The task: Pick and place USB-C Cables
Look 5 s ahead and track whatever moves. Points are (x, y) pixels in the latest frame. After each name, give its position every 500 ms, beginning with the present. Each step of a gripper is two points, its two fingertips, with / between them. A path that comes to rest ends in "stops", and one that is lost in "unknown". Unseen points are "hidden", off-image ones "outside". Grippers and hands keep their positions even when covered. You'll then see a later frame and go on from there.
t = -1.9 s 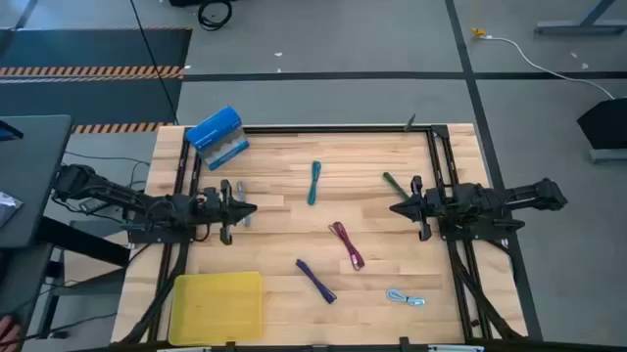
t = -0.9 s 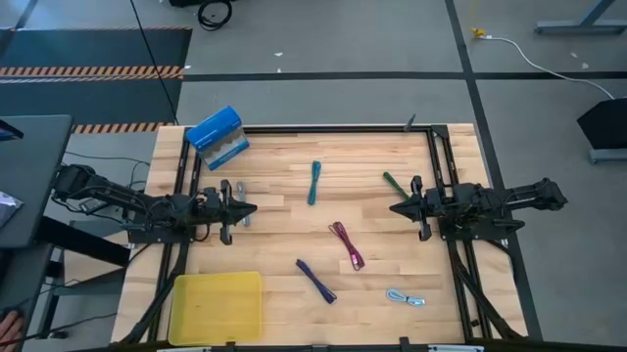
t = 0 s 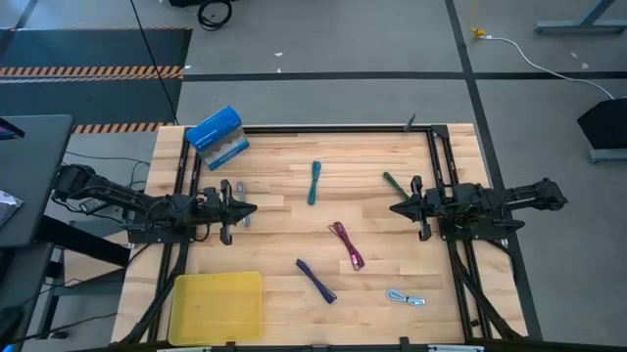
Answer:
robot's left gripper: (258, 207)/(258, 208) (258, 207)/(258, 208) (257, 207)/(258, 208) (257, 207)/(258, 208) (238, 174)/(237, 176) (253, 164)/(254, 165) (248, 122)/(249, 123) (257, 141)/(259, 143) (248, 151)/(257, 160) (239, 161)/(251, 169) (246, 164)/(258, 173)
robot's right gripper: (390, 208)/(390, 207) (390, 208)/(390, 207) (390, 208)/(390, 207) (390, 208)/(390, 207) (390, 205)/(390, 205) (430, 151)/(430, 151) (403, 91)/(403, 91) (314, 141)/(315, 141) (290, 174)/(290, 174) (293, 171)/(293, 171) (362, 171)/(371, 161)

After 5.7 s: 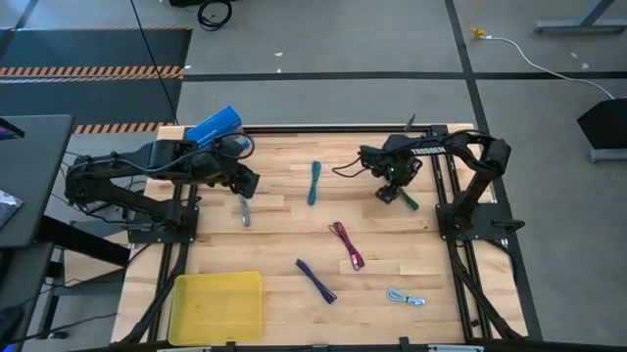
dark green bundled cable: (401, 191) (373, 184) (345, 178) (319, 164) (305, 163) (298, 173) (297, 179) (264, 227) (208, 268) (205, 287) (216, 307)
robot's left gripper: (247, 168)/(260, 176) (247, 168)/(260, 176) (249, 171)/(261, 179) (271, 129)/(280, 136) (294, 137)/(301, 148) (296, 141)/(303, 150) (299, 153)/(301, 155) (275, 211)/(276, 213) (228, 258)/(228, 262) (220, 291)/(219, 296) (221, 300)/(219, 313)
robot's right gripper: (395, 197)/(406, 185) (393, 198)/(398, 194) (362, 197)/(363, 196) (312, 158)/(312, 157) (298, 170)/(299, 169) (294, 177)/(294, 176) (297, 182)/(297, 177) (323, 196)/(326, 187) (325, 189)/(329, 180) stops

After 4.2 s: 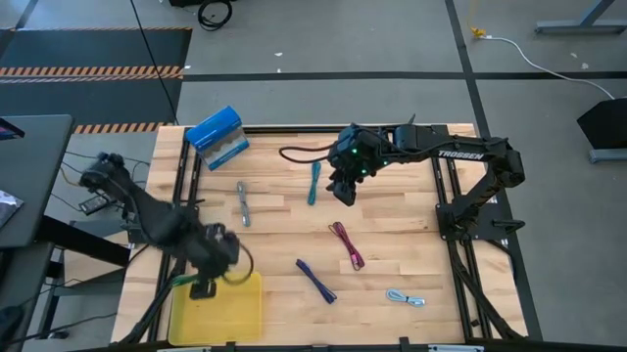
dark green bundled cable: (198, 276) (209, 295) (218, 311) stops
maroon bundled cable: (347, 245) (347, 245) (347, 245) (347, 245) (347, 245) (347, 245) (342, 249) (330, 249) (318, 238) (309, 218) (303, 207)
robot's left gripper: (223, 272)/(223, 276) (223, 300)/(222, 305) (218, 299)/(216, 316) (252, 236)/(259, 245) (279, 205)/(287, 208) (280, 214)/(288, 218) (279, 236)/(285, 243) (278, 230)/(284, 237) (284, 203)/(291, 207) (287, 196)/(297, 203) (276, 192)/(290, 198)
robot's right gripper: (327, 190)/(331, 180) (329, 191)/(332, 181) (330, 192)/(333, 182) (346, 211)/(352, 202) (346, 242)/(351, 235) (342, 238)/(349, 231) (338, 255)/(345, 248) (337, 255)/(337, 255) (319, 235)/(319, 235) (309, 215)/(309, 215) (305, 204)/(305, 204)

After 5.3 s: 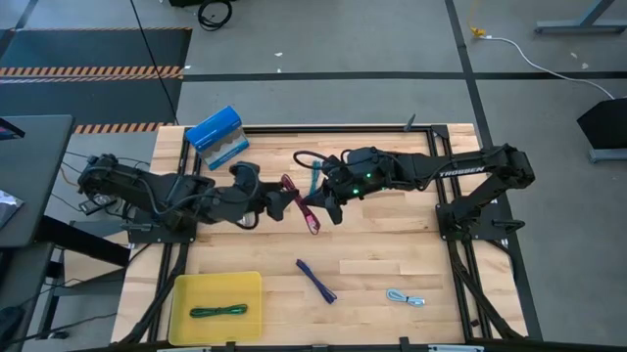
maroon bundled cable: (301, 204) (300, 212) (257, 256) (218, 284) (222, 293) (231, 294) stops
robot's left gripper: (287, 184)/(300, 190) (300, 197)/(303, 199) (274, 248)/(275, 249) (218, 279)/(218, 281) (215, 299)/(215, 303) (214, 293)/(217, 311) (268, 251)/(274, 261) (295, 217)/(299, 226) (297, 211)/(299, 222) (297, 210)/(298, 220) (297, 204)/(299, 212)
robot's right gripper: (302, 203)/(302, 203) (303, 212)/(303, 210) (323, 227)/(324, 220) (328, 229)/(329, 222) (330, 228)/(332, 221) (332, 229)/(335, 221) (333, 237)/(337, 230) (311, 203)/(317, 198) (293, 188)/(299, 186) (305, 191)/(312, 188) (316, 181)/(323, 179)

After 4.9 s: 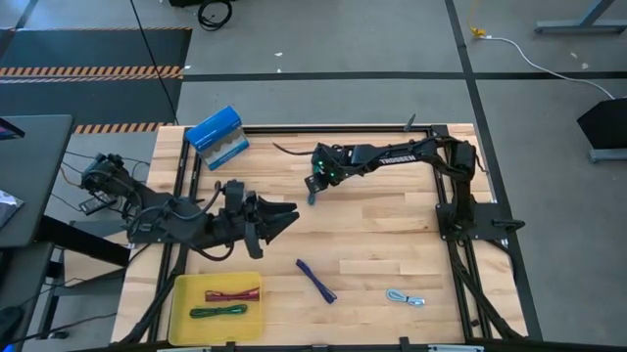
teal bundled cable: (315, 183) (312, 183) (309, 184) (306, 185) (305, 188) (306, 196) (306, 208) (309, 191) (304, 184) (301, 189) (301, 204)
robot's left gripper: (296, 205)/(299, 213) (299, 214)/(301, 223) (301, 219)/(302, 228) (300, 219)/(301, 227) (300, 221)/(300, 229) (300, 223)/(300, 231) (295, 217)/(298, 226) (271, 193)/(277, 197) (281, 174)/(292, 175) (293, 173)/(303, 174) (303, 189)/(304, 189)
robot's right gripper: (317, 184)/(324, 181) (313, 178)/(320, 177) (305, 184)/(313, 185) (301, 191)/(308, 190) (303, 203)/(309, 200) (316, 214)/(317, 213) (317, 224)/(318, 223) (323, 199)/(323, 198) (315, 200)/(315, 199) (314, 203)/(314, 202) (315, 209)/(315, 207)

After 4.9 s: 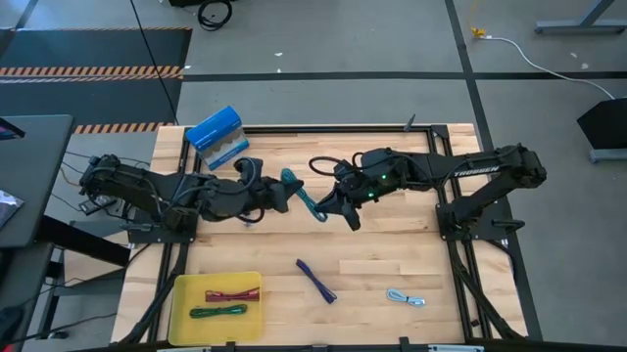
teal bundled cable: (304, 195) (292, 242) (213, 296) (201, 284) (208, 293) (230, 315) stops
robot's left gripper: (302, 184)/(303, 184) (295, 232)/(296, 233) (226, 283)/(227, 284) (210, 280)/(211, 282) (218, 293)/(218, 297) (227, 303)/(228, 314) (244, 301)/(253, 315) (264, 243)/(278, 250) (249, 186)/(263, 189) (255, 192)/(266, 194) (243, 201)/(254, 200)
robot's right gripper: (315, 208)/(315, 206) (315, 210)/(315, 208) (315, 210)/(315, 207) (319, 210)/(319, 207) (320, 213)/(320, 211) (323, 218)/(323, 215) (327, 218)/(327, 214) (328, 215)/(328, 209) (339, 226)/(339, 220) (343, 219)/(344, 214) (342, 214)/(342, 208)

